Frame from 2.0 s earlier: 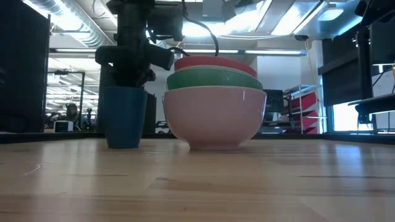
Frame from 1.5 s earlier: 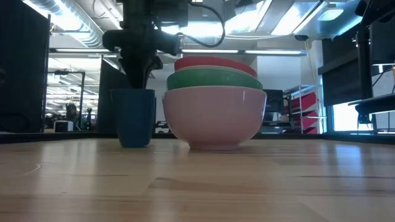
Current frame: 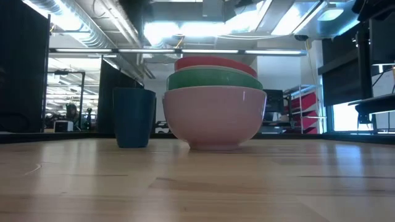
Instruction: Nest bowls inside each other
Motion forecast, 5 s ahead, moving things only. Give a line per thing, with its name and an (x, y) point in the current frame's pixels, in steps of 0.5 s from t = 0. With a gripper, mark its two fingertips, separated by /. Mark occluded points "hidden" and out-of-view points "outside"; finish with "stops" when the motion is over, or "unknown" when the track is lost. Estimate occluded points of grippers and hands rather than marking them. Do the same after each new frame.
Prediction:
robot's left gripper: (140, 37)/(138, 34) outside outside (75, 8)/(75, 8) (89, 12)/(89, 12) (88, 6)/(88, 5) (87, 3)/(87, 3) (87, 3)/(87, 3) outside outside (18, 15)/(18, 15)
robot's right gripper: outside/(366, 11) outside outside (319, 6)/(319, 6) (317, 8)/(317, 8) (312, 30)/(312, 30) (319, 40)/(319, 40) (324, 40)/(324, 40) stops

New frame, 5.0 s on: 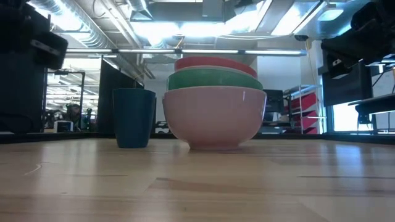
robot's left gripper: (18, 15)/(18, 15) (92, 50)/(92, 50) (99, 59)/(99, 59) stops
robot's right gripper: (323, 41)/(323, 41) (323, 41)/(323, 41) (323, 41)/(323, 41) (323, 41)/(323, 41) (323, 41)/(323, 41) (323, 41)/(323, 41) (318, 43)/(318, 43) (313, 44)/(313, 44) stops

